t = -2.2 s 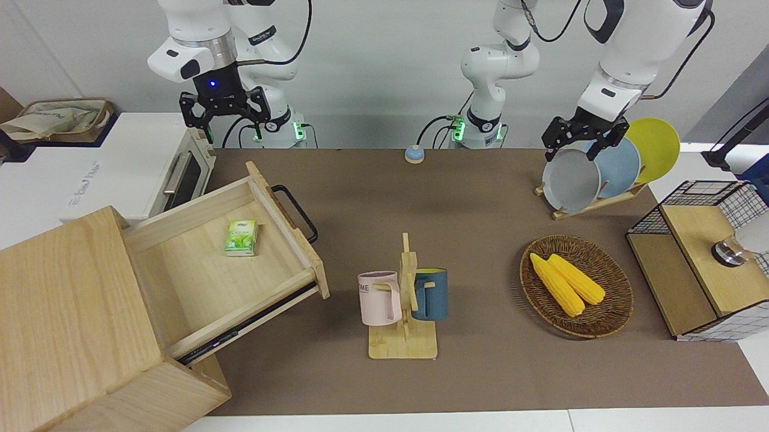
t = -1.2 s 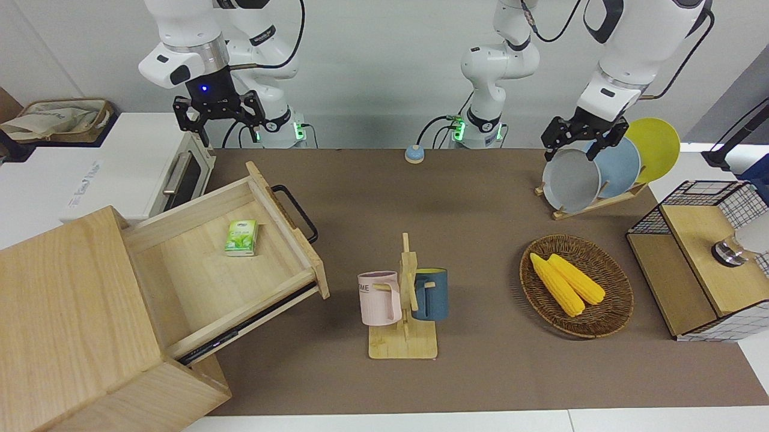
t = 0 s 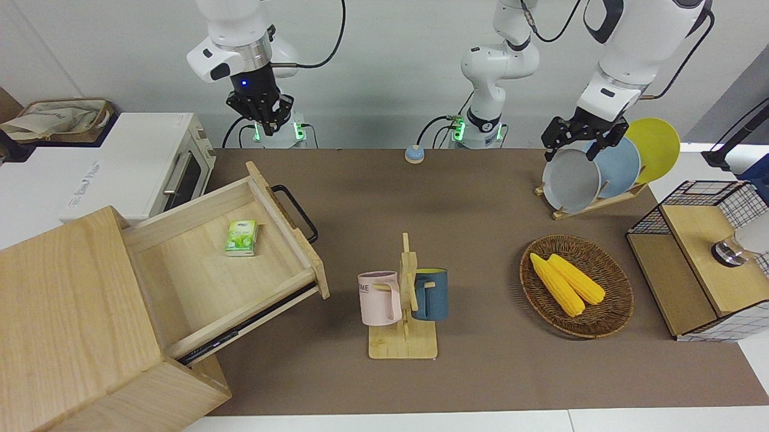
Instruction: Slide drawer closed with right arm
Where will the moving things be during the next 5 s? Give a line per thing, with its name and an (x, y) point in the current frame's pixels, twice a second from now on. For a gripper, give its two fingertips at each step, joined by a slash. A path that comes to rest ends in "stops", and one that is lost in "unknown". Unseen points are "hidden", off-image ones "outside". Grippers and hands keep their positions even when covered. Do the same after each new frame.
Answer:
wooden drawer with black handle: (220, 264) (220, 264) (220, 264) (220, 264) (220, 264) (218, 265) (206, 271) (195, 277) (179, 285) (157, 297) (134, 308)
small green box: (242, 238) (242, 238) (242, 238) (242, 238) (242, 238) (239, 239) (228, 244) (216, 250) (200, 258) (177, 269) (154, 281)
robot's right gripper: (269, 133)/(269, 133) (311, 139)/(311, 140) (350, 169)/(351, 169) (353, 190)/(354, 190) (336, 204)/(336, 204) (318, 212)/(319, 212) (309, 220)/(309, 221) (292, 231)/(293, 231) (271, 240)/(272, 241) (249, 250)/(249, 250) (229, 258)/(229, 258)

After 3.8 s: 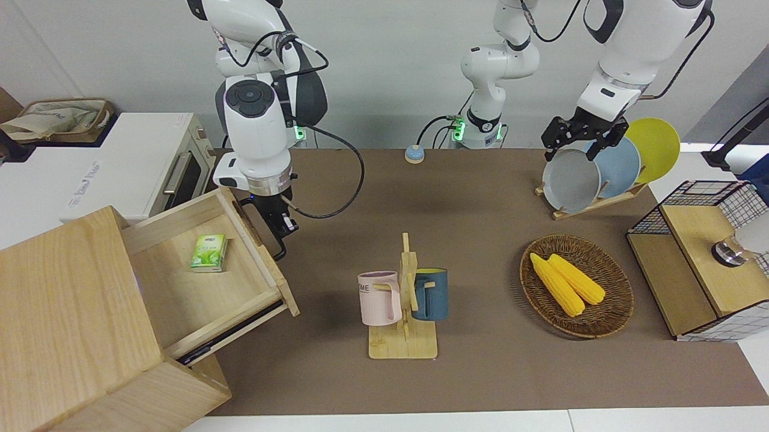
wooden drawer with black handle: (189, 281) (166, 292) (143, 304) (120, 315) (101, 325) (90, 330) stops
small green box: (209, 253) (186, 265) (163, 276) (142, 287) hidden hidden hidden hidden hidden hidden hidden
robot's right gripper: (280, 237)/(280, 237) (258, 247)/(259, 247) (234, 256)/(235, 256) (212, 265)/(212, 265) (192, 276)/(192, 276) (187, 282)/(187, 283) (187, 284)/(187, 284) (189, 282)/(189, 282) (231, 251)/(231, 251) (233, 217)/(237, 218) (228, 185)/(264, 184)

